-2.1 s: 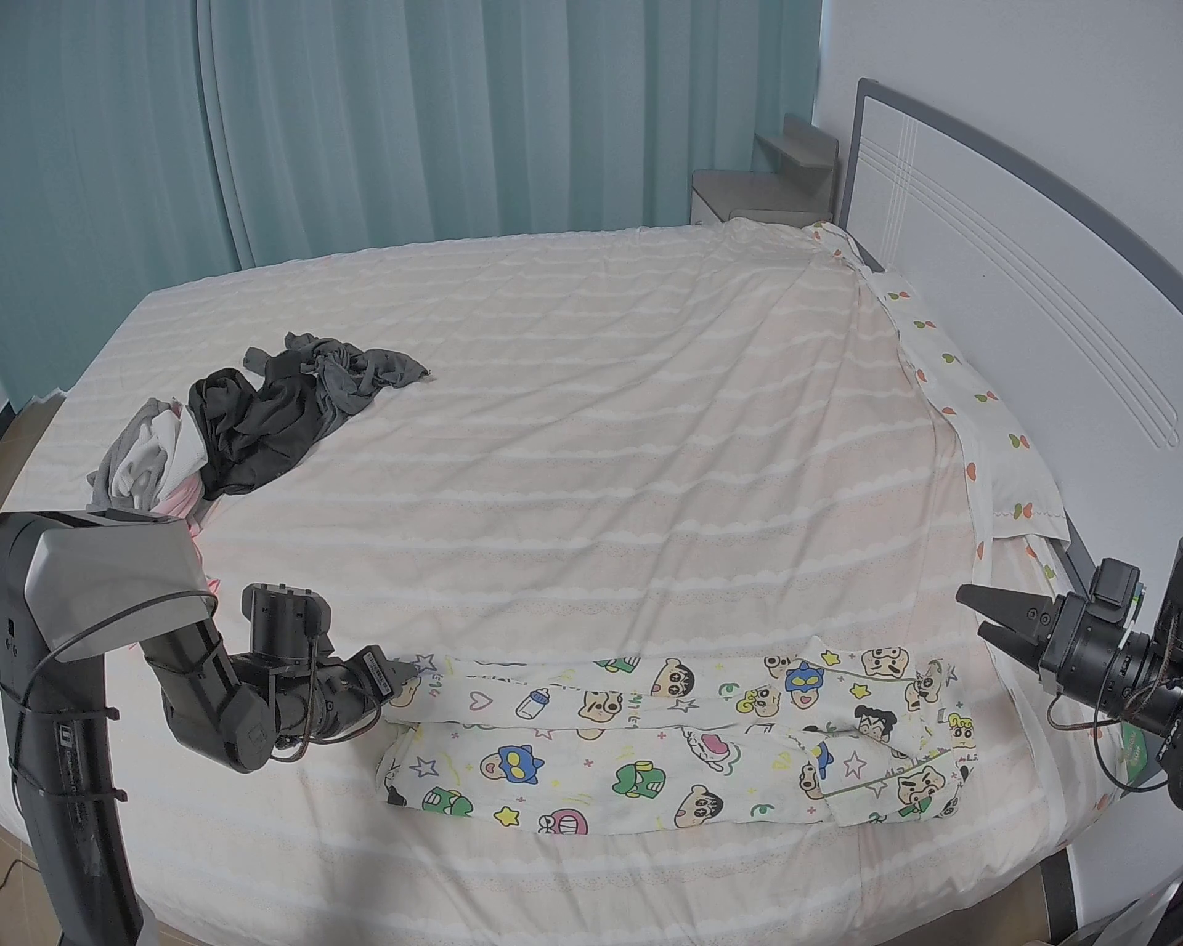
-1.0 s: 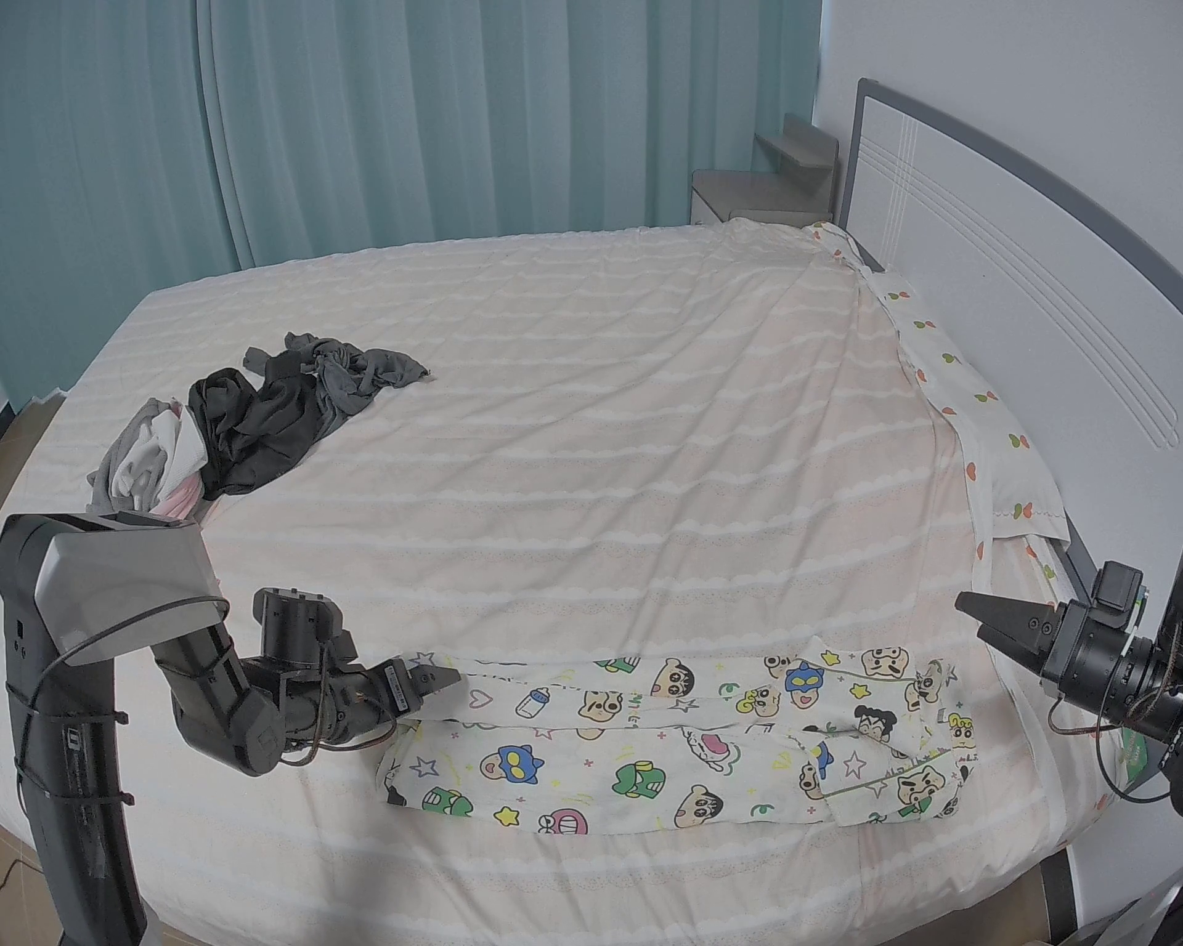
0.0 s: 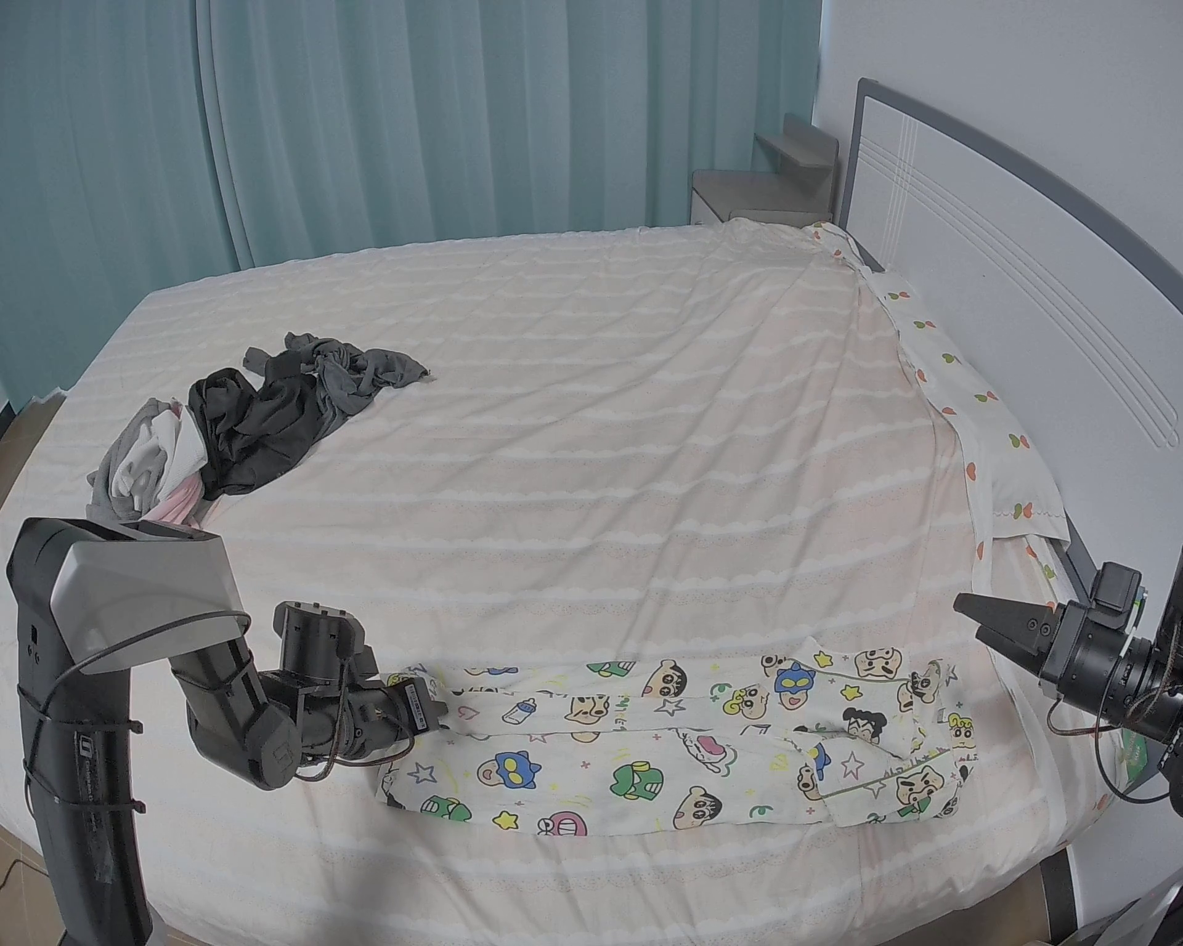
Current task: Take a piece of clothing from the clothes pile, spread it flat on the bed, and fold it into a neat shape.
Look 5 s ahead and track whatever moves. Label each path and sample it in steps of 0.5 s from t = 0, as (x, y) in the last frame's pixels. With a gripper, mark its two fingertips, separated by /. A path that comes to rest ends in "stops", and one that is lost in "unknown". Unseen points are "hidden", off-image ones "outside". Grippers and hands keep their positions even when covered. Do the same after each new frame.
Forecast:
white cartoon-print garment: (678, 743) (652, 746) (595, 743) (514, 737) (458, 735) (476, 733) (509, 723) (550, 720) (569, 723) stops
robot's left gripper: (435, 705)/(439, 704) (379, 701)/(383, 699) (299, 694)/(302, 691) (215, 682)/(217, 679) (159, 682)/(161, 678) (239, 669)/(241, 665) (385, 606)/(390, 602) (558, 593)/(563, 589) (604, 599)/(611, 594) (582, 612)/(660, 552) (482, 606)/(552, 537)
robot's right gripper: (961, 592)/(981, 622) (964, 589)/(984, 619) (964, 588)/(984, 619) (964, 588)/(984, 619) (965, 588)/(984, 619) (967, 585)/(986, 617) (974, 577)/(993, 611) (976, 577)/(995, 609) (974, 579)/(994, 611) (973, 581)/(992, 613) (922, 620)/(944, 644)

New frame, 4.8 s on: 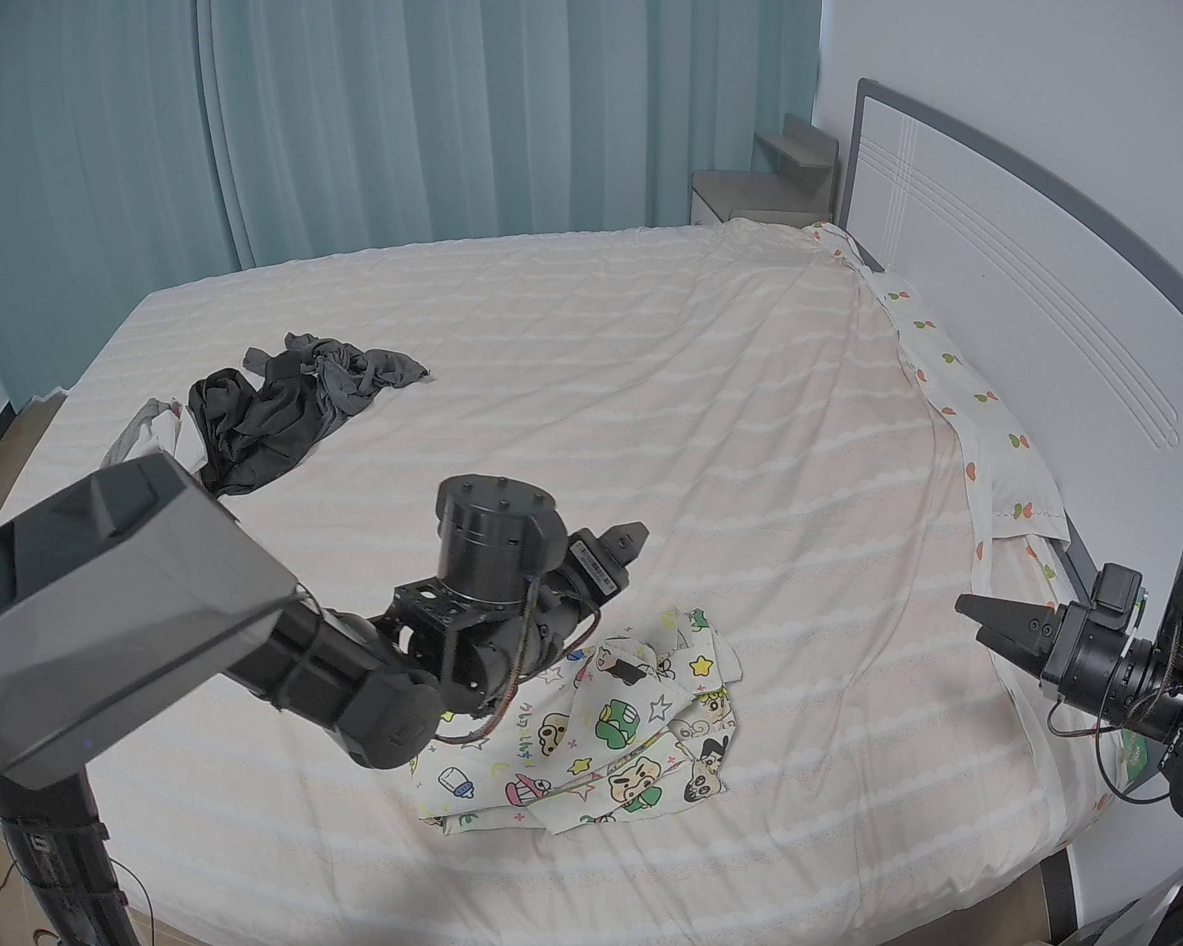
robot's left gripper: (548, 587)/(624, 522) (352, 697)/(392, 618) (309, 784)/(323, 699) (312, 809)/(324, 725) stops
robot's right gripper: (958, 597)/(977, 627) (808, 617)/(854, 634) (627, 667)/(708, 635) (570, 682)/(648, 634) (555, 678)/(625, 632) (606, 667)/(610, 665) (592, 703)/(650, 662) (573, 714)/(651, 658) (593, 719)/(649, 679) (666, 713)/(670, 711) (696, 736)/(700, 734)

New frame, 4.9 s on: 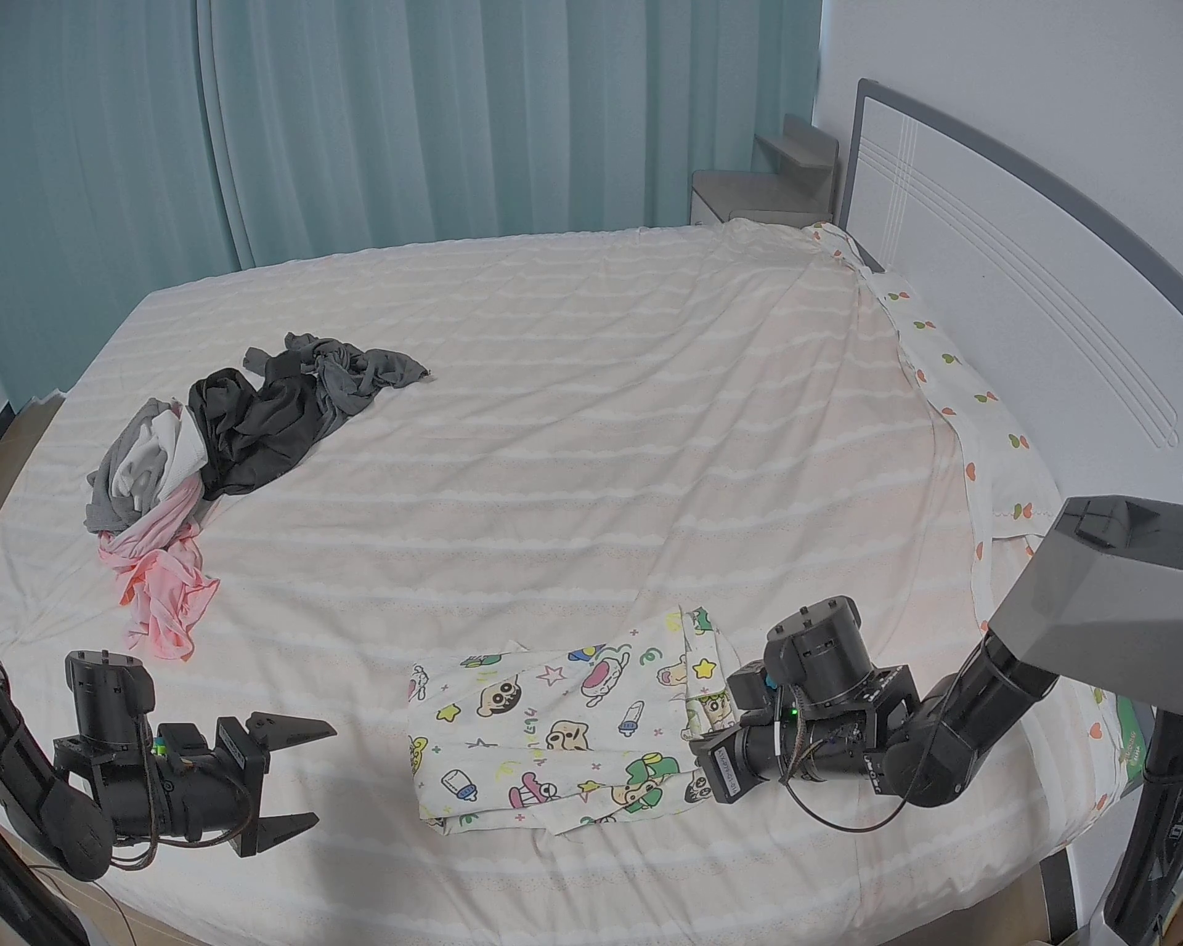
robot's right gripper: (691, 735)/(695, 733) (719, 749)/(723, 747) (692, 758)/(769, 723) (670, 649)/(748, 628) (627, 681)/(703, 665) (636, 683)/(712, 669) (631, 688)/(706, 673) (640, 682)/(715, 668) (673, 682)/(680, 681) (690, 682)/(693, 681) (715, 672)/(719, 671)

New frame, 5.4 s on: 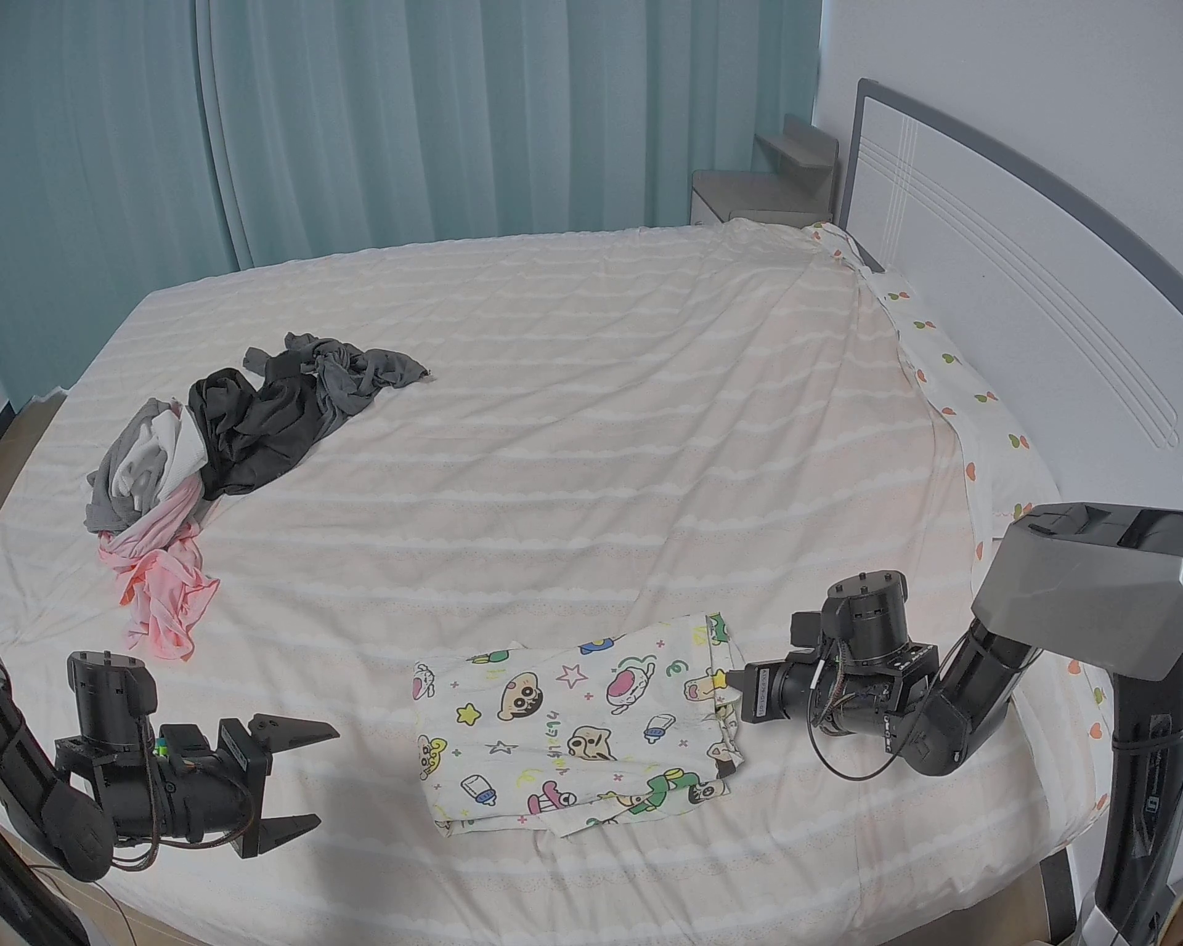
robot's left gripper: (315, 815)/(330, 732) (340, 788)/(380, 717) (403, 757)/(463, 707) (420, 746)/(484, 704) (432, 746)/(500, 711) (466, 730)/(473, 726) (462, 704)/(467, 700) (448, 706)/(453, 702) stops
robot's right gripper: (726, 668)/(729, 667) (698, 659)/(762, 664) (664, 684)/(728, 686) (648, 690)/(712, 690) (628, 698)/(692, 696) (649, 700)/(656, 700) stops

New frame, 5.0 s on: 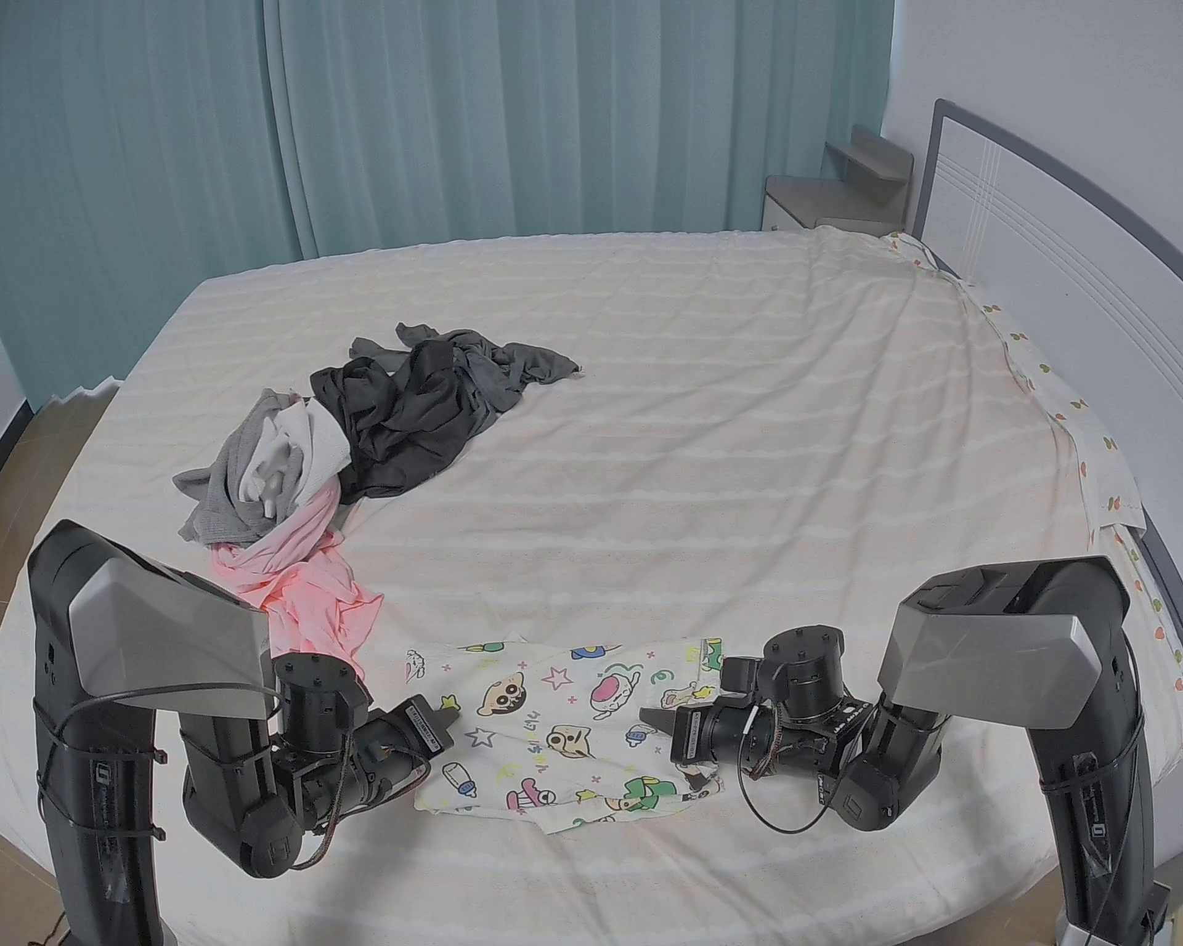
robot's left gripper: (442, 710)/(447, 707) (443, 714)/(448, 711) (445, 722)/(450, 718) (434, 733)/(462, 714) (392, 736)/(454, 703) (309, 643)/(363, 600) (206, 644)/(250, 610) (94, 729)/(126, 750) outside/(56, 756) (21, 778)/(97, 803) (59, 794)/(144, 845)
robot's right gripper: (642, 705)/(648, 704) (642, 705)/(648, 705) (642, 705)/(649, 705) (633, 712)/(664, 709) (656, 678)/(720, 676) (772, 586)/(840, 597) (931, 554)/(992, 569) (1097, 624)/(1148, 616) (1115, 782)/(1177, 725) (1101, 813)/(1162, 751) (1110, 805)/(1169, 743)

